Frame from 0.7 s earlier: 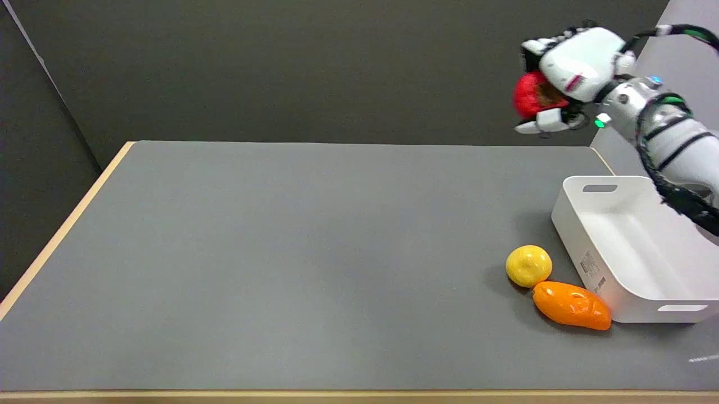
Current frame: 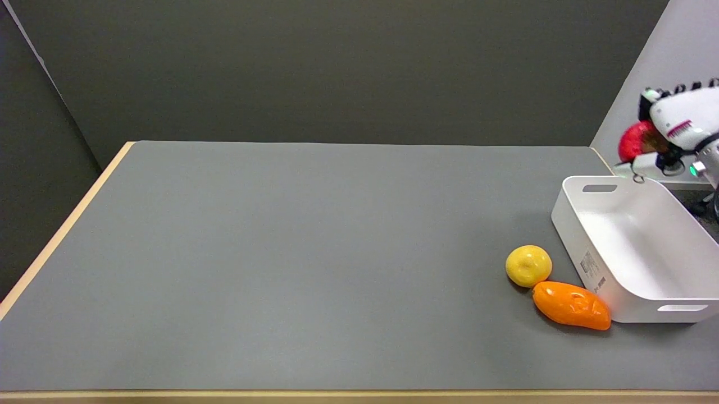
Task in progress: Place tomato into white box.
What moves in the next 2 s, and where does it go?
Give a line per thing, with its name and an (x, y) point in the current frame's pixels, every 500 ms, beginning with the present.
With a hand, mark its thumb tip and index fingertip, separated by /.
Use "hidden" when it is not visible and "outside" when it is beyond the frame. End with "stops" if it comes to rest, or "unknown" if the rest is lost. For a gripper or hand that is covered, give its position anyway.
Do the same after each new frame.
red tomato: (644, 144) (647, 180) (636, 199) (632, 211) (634, 222)
white five-fingered robot hand: (616, 167)/(645, 123) (622, 204)/(648, 162) (616, 211)/(631, 170) (608, 198)/(624, 151) (601, 185)/(626, 130)

